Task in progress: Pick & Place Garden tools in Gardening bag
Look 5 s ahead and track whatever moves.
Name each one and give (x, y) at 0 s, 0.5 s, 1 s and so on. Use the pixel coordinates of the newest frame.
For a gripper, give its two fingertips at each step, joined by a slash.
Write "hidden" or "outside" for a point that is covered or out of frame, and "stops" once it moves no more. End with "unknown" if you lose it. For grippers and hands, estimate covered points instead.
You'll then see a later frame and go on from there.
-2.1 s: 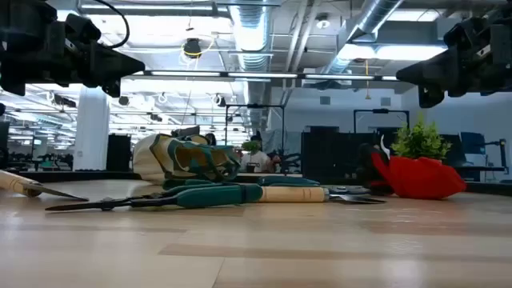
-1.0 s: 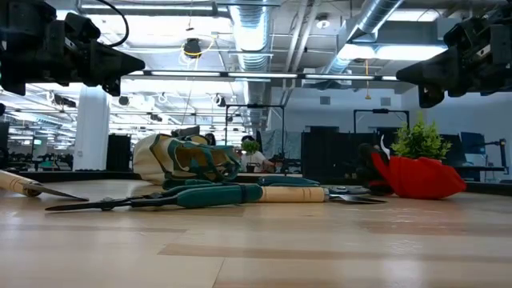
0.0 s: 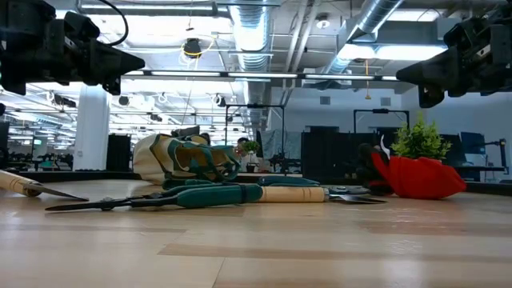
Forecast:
robot's left gripper: (146, 65)/(146, 65) (146, 63)/(145, 63) (146, 63)/(145, 63) (146, 63)/(146, 63) (169, 66)/(169, 65) (201, 91)/(201, 91) (220, 83)/(220, 83) (214, 113)/(217, 114) (202, 127)/(212, 129) (204, 137)/(214, 139) (212, 128)/(222, 129)

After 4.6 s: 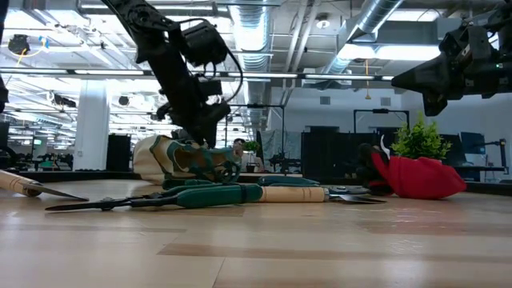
robot's left gripper: (204, 143)/(213, 146) (215, 119)/(226, 119) (243, 104)/(251, 96) (237, 138)/(246, 132) (230, 112)/(233, 111) (230, 137)/(231, 137) (228, 136)/(227, 137) (220, 147)/(214, 150) (223, 156)/(209, 165) (221, 160)/(211, 167) (207, 166)/(197, 175)

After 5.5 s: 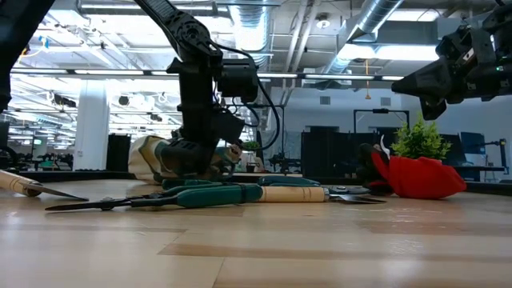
beige and green gardening bag: (180, 161) (182, 157) (250, 84) (204, 109) (215, 139) (209, 147) stops
robot's left gripper: (204, 169)/(203, 171) (222, 147)/(222, 148) (246, 52)/(246, 52) (240, 68)/(240, 68) (225, 106)/(225, 106) (218, 112)/(218, 112) (213, 114)/(214, 114) (212, 114)/(214, 113) (192, 61)/(199, 58) (190, 36)/(194, 33) (198, 17)/(199, 15)

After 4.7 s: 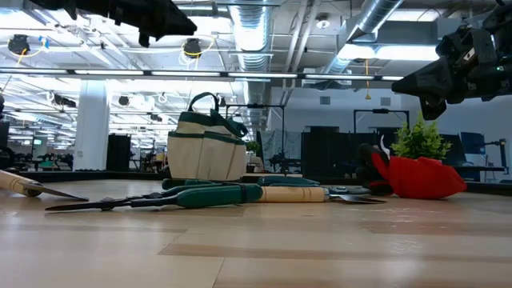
robot's left gripper: (194, 30)/(196, 27) (199, 6)/(200, 4) outside (224, 22)/(224, 22) (216, 36)/(216, 35) (202, 88)/(203, 88) (188, 132)/(189, 131) (175, 161)/(186, 160) (182, 170)/(197, 166) (180, 182)/(194, 179) (182, 186)/(196, 183)

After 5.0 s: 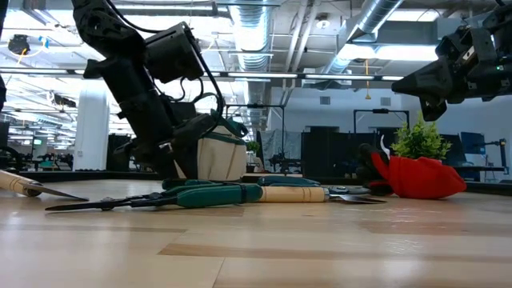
green-handled pruning shears: (194, 186) (194, 186) (198, 186) (200, 185) (196, 184) (193, 182) (190, 181) (191, 167) (201, 114) (215, 74) (217, 93)
robot's left gripper: (182, 186)/(196, 183) (183, 185)/(198, 182) (188, 184)/(203, 179) (187, 187)/(202, 182) (180, 192)/(195, 188) (181, 193)/(188, 191) (183, 192)/(184, 192) (181, 187)/(183, 186) (193, 125)/(194, 124) (226, 59)/(227, 58) (218, 93)/(219, 93)

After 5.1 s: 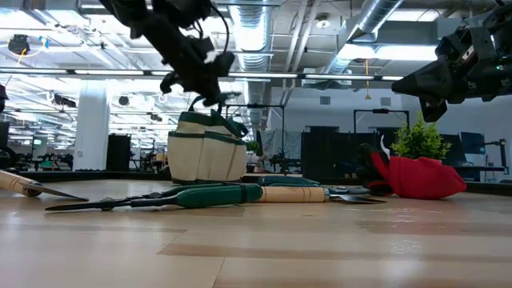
green-handled pruning shears: (218, 97) (214, 108) (212, 116) (209, 130) hidden hidden hidden hidden hidden hidden hidden
robot's left gripper: (218, 100)/(219, 100) (208, 109)/(209, 109) (206, 112)/(207, 112) (207, 128)/(208, 128) (207, 131)/(209, 131) (207, 133)/(210, 133) (206, 132)/(213, 131) (211, 95)/(217, 92) (198, 70)/(199, 69) (182, 88)/(182, 88) (193, 90)/(194, 90)
robot's right gripper: (391, 87)/(391, 87) (391, 87)/(391, 87) (391, 87)/(391, 87) (391, 89)/(391, 89) (391, 89)/(391, 89) (391, 89)/(391, 89) (391, 89)/(391, 89) (391, 89)/(391, 89) (387, 96)/(387, 96) (380, 89)/(380, 89) (380, 88)/(380, 88)

